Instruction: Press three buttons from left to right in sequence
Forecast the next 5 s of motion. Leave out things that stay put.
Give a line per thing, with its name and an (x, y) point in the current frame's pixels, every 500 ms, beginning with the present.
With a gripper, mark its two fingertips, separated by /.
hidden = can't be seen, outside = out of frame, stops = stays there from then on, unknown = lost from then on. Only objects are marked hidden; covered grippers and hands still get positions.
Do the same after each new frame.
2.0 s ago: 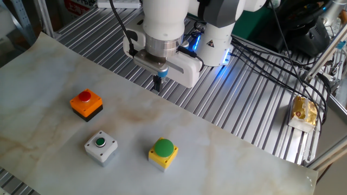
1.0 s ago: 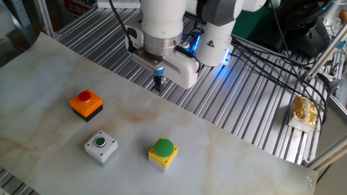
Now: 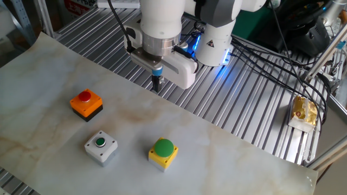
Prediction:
gripper: (157, 90)/(157, 90) (152, 89)/(152, 89) (149, 89)/(149, 89) (145, 87)/(145, 87) (142, 86)/(142, 86) (140, 86)/(140, 86) (133, 85)/(133, 85) (128, 85)/(128, 85) (121, 83)/(121, 83) (118, 83)/(118, 83) (107, 83)/(107, 83)

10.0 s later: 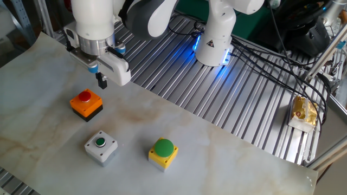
gripper: (103, 87)/(103, 87) (102, 87)/(102, 87) (97, 90)/(97, 90) (90, 91)/(90, 91) (83, 92)/(83, 92) (81, 93)/(81, 93) (75, 89)/(75, 89) (76, 90)/(76, 90) (80, 91)/(80, 91) (81, 93)/(81, 93) (82, 93)/(82, 93)

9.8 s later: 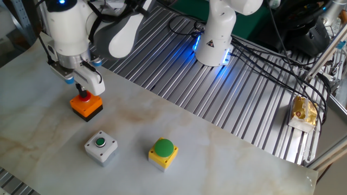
gripper: (84, 97)/(84, 97) (82, 94)/(82, 94) (87, 99)/(87, 99) (88, 105)/(88, 105) (88, 106)/(88, 106) (88, 106)/(88, 106) (88, 106)/(88, 106) (79, 102)/(96, 119) (82, 115)/(100, 133) stops

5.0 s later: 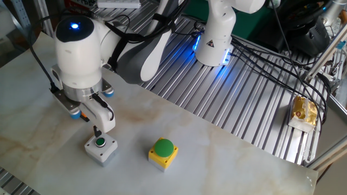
gripper: (80, 116)/(98, 134) (80, 117)/(97, 135) (80, 117)/(97, 135) (81, 115)/(98, 134) (81, 115)/(98, 133) (81, 116)/(97, 135) (82, 118)/(98, 136) (81, 119)/(97, 138) (81, 121)/(98, 139) stops

